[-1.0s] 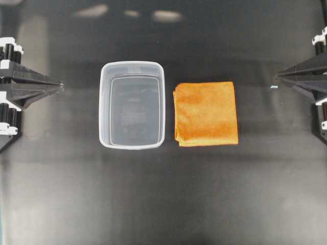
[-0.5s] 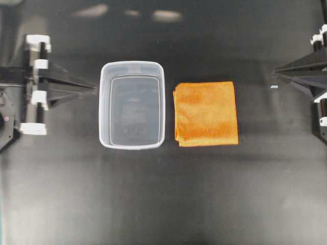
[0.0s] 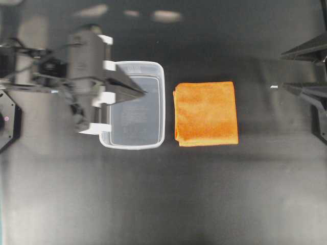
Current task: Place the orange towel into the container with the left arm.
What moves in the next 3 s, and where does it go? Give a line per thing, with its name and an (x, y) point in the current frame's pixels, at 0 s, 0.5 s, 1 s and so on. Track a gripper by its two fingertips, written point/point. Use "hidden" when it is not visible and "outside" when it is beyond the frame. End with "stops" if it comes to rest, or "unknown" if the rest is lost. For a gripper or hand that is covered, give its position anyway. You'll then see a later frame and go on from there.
orange towel: (206, 114) (206, 114) (206, 114) (206, 115) (206, 117) (203, 105) (161, 93)
robot's left gripper: (143, 90)/(143, 94) (191, 78)/(188, 114) (216, 90)/(214, 125) (208, 98)/(205, 129) (205, 112)/(203, 125) (210, 105)/(210, 110) (148, 76)/(148, 81)
robot's right gripper: (288, 91)/(284, 53) (297, 91)/(292, 53) stops

